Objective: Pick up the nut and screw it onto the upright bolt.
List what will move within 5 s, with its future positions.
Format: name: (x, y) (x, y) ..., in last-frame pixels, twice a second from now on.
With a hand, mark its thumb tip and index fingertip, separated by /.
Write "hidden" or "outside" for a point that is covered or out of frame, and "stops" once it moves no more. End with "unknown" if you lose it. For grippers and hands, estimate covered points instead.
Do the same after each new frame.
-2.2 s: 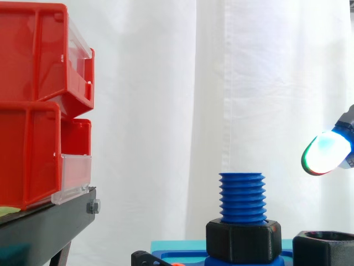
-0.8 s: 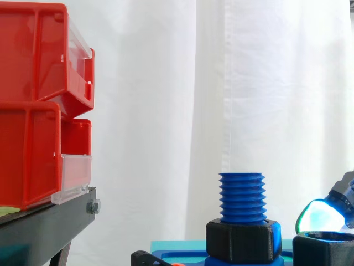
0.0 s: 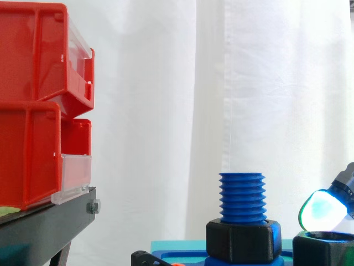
five-fingered robot hand: (353, 213)/(308, 226) (353, 219)/(306, 230) (353, 225)/(305, 235) (353, 231)/(303, 239) (353, 236)/(305, 241) (353, 238)/(307, 243) (353, 240)/(308, 244) (353, 241)/(311, 244) (353, 240)/(314, 245) (353, 240)/(314, 245) (353, 233)/(311, 241)

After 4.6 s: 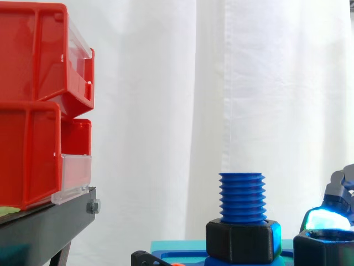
black hex nut: (331, 250) (327, 245) (324, 189) (321, 133) (283, 71) (247, 53) (235, 85) (228, 129) (227, 146) (230, 148) (234, 153)
five-fingered robot hand: (353, 239)/(314, 245) (353, 232)/(310, 240) (350, 171)/(306, 201) (345, 111)/(302, 161) (311, 50)/(260, 106) (278, 35)/(222, 88) (265, 69)/(212, 115) (256, 118)/(209, 150) (255, 136)/(207, 165) (261, 136)/(209, 168) (265, 140)/(212, 175)

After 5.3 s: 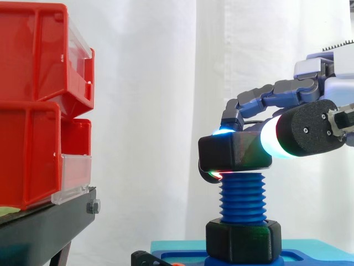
black hex nut: (235, 152) (237, 151) (237, 151) (236, 152) (237, 153) (239, 157) stops
five-fingered robot hand: (266, 138)/(212, 175) (269, 139)/(213, 176) (268, 138)/(213, 177) (267, 138)/(213, 178) (268, 140)/(214, 179) (269, 145)/(216, 184) (269, 146)/(218, 188) (269, 147)/(218, 192) (265, 132)/(211, 191) (254, 83)/(193, 175) (250, 44)/(186, 161)

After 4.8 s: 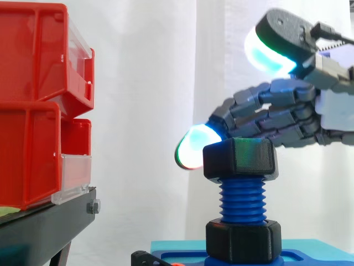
five-fingered robot hand: (251, 46)/(185, 161) (250, 42)/(188, 161) (249, 38)/(190, 160) (248, 41)/(193, 160) (246, 53)/(197, 162) (242, 54)/(201, 155) (240, 48)/(199, 147) (240, 49)/(180, 140) (249, 89)/(182, 141) (257, 119)/(185, 145) (260, 125)/(189, 148)

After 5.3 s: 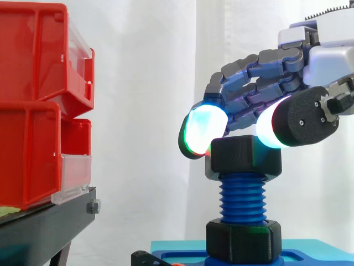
black hex nut: (243, 158) (243, 158) (246, 158) (248, 159) (247, 159) (247, 159) (247, 159) (247, 160) (248, 159) (244, 149) (239, 131)
five-fingered robot hand: (262, 129)/(192, 151) (262, 131)/(189, 151) (265, 136)/(191, 158) (269, 142)/(195, 167) (267, 134)/(193, 162) (268, 127)/(193, 162) (268, 133)/(198, 165) (268, 139)/(202, 168) (267, 138)/(205, 170) (263, 125)/(204, 161) (256, 104)/(200, 145)

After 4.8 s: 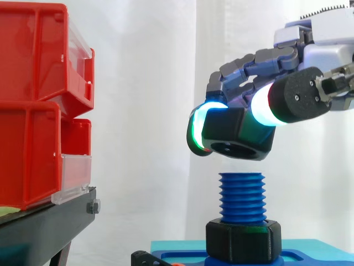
black hex nut: (239, 134) (238, 127) (241, 137) (243, 146) (244, 149) (244, 151) (243, 151) (241, 148) (240, 160) (240, 168) (241, 167)
five-fingered robot hand: (257, 108)/(201, 147) (256, 100)/(200, 142) (259, 112)/(201, 147) (263, 124)/(203, 153) (264, 130)/(203, 154) (263, 133)/(202, 155) (263, 133)/(202, 153) (260, 129)/(198, 150) (254, 140)/(195, 160) (250, 147)/(192, 166) (251, 145)/(196, 172)

